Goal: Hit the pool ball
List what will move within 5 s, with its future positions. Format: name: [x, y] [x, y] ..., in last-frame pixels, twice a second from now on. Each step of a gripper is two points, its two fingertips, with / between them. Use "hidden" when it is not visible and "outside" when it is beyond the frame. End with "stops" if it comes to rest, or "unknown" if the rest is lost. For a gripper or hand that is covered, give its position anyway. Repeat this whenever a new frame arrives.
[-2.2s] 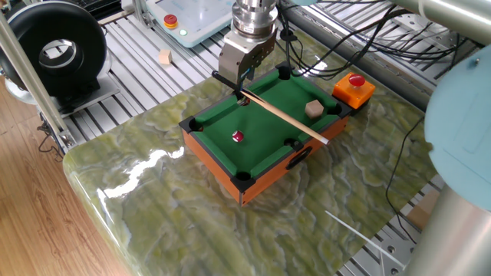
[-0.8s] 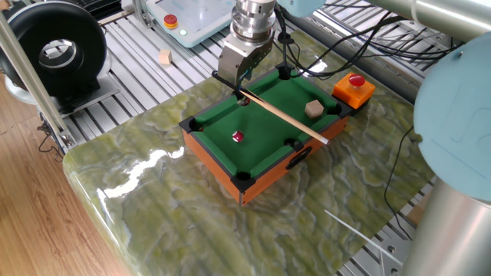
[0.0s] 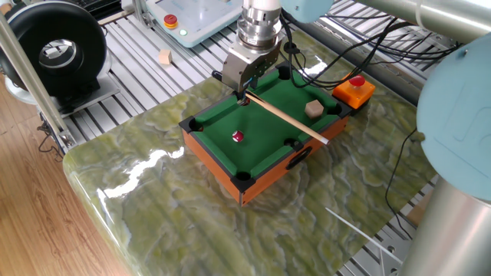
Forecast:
wooden pool cue with black handle: [269, 107] [269, 107] [269, 107] [268, 107] [267, 107] [265, 107] [252, 100] [233, 89] [214, 78] [219, 72] [223, 65]
gripper: [241, 96]/[252, 87] [241, 97]/[252, 88] [242, 96]/[248, 92] [244, 95]/[246, 93] [244, 94]/[245, 93] [242, 94]/[244, 93] [238, 92]/[240, 91] [220, 83]/[222, 82] [191, 69]/[194, 68] [193, 60]/[195, 58] [200, 56]/[201, 54]

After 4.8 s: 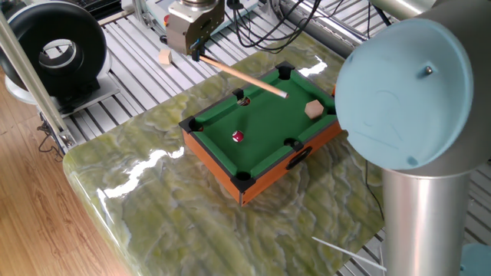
wooden pool cue with black handle: [222, 67] [224, 63] [226, 61] [211, 64] [197, 67] [182, 71] [179, 74] [174, 76] [165, 73] [158, 72] [155, 76]
gripper: [198, 57]/[200, 55] [200, 53]/[202, 52] [202, 53]/[203, 51] [188, 51]/[190, 49] [170, 53]/[172, 52] [159, 60]/[161, 59] [156, 67]/[158, 65] [151, 62]/[153, 60] [142, 59]/[144, 58] [134, 57]/[136, 56] [126, 64]/[129, 63]

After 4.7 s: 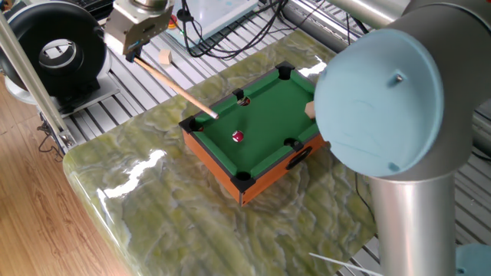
wooden pool cue with black handle: [155, 72] [155, 79] [156, 87] [156, 86] [158, 85] [160, 84] [164, 84] [164, 78] [166, 68] [166, 64] [164, 68]
gripper: [132, 57]/[134, 56] [127, 68]/[129, 66] [132, 75]/[134, 73] [131, 75]/[133, 74] [133, 76]/[135, 74] [133, 74]/[135, 72] [140, 76]/[141, 74] [139, 73]/[141, 71] [139, 58]/[141, 57] stops

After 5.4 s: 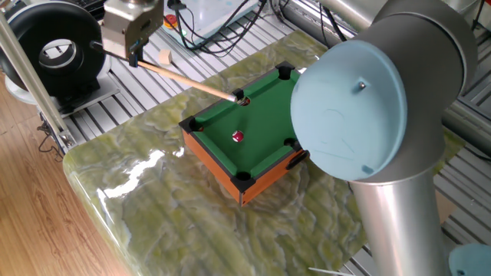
wooden pool cue with black handle: [162, 71] [166, 81] [172, 94] [171, 97] [168, 99] [166, 100] [165, 99] [163, 97] [168, 95] [182, 93] [183, 94]
gripper: [135, 63]/[137, 61] [144, 76]/[145, 74] [147, 85]/[149, 83] [146, 90]/[147, 88] [141, 91]/[143, 90] [141, 90]/[143, 89] [140, 90]/[142, 88] [138, 87]/[140, 86] [142, 86]/[144, 85] [160, 85]/[161, 84] [157, 87]/[159, 85]

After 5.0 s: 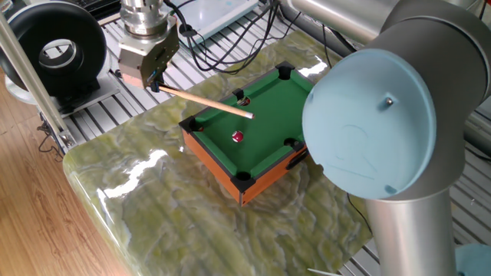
wooden pool cue with black handle: [183, 94] [172, 98] [152, 96] [154, 99] [156, 102] [157, 105] [159, 106] [160, 107] [162, 110] [166, 112] [172, 112]
gripper: [157, 87]/[159, 85] [146, 91]/[148, 89] [127, 88]/[129, 86] [127, 88]/[129, 86] [130, 97]/[132, 95] [132, 98]/[134, 97] [134, 99]/[136, 97] [134, 100]/[136, 98] [135, 102]/[137, 101] [140, 106]/[142, 104] [146, 107]/[148, 105]

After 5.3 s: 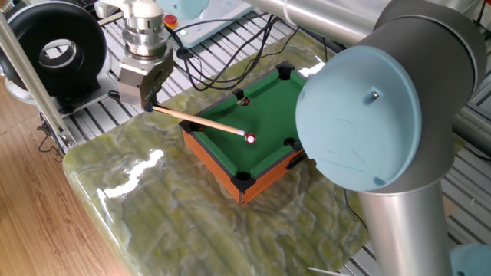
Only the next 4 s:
wooden pool cue with black handle: [175, 113] [193, 112] [196, 109] [177, 103] [148, 94] [157, 100] [165, 105] [170, 111] [175, 114]
gripper: [150, 107]/[152, 105] [168, 108]/[170, 107] [171, 105]/[173, 103] [144, 95]/[145, 93] [122, 84]/[124, 83] [131, 93]/[132, 91] [141, 99]/[143, 97] [145, 105]/[146, 103] [150, 109]/[151, 107]

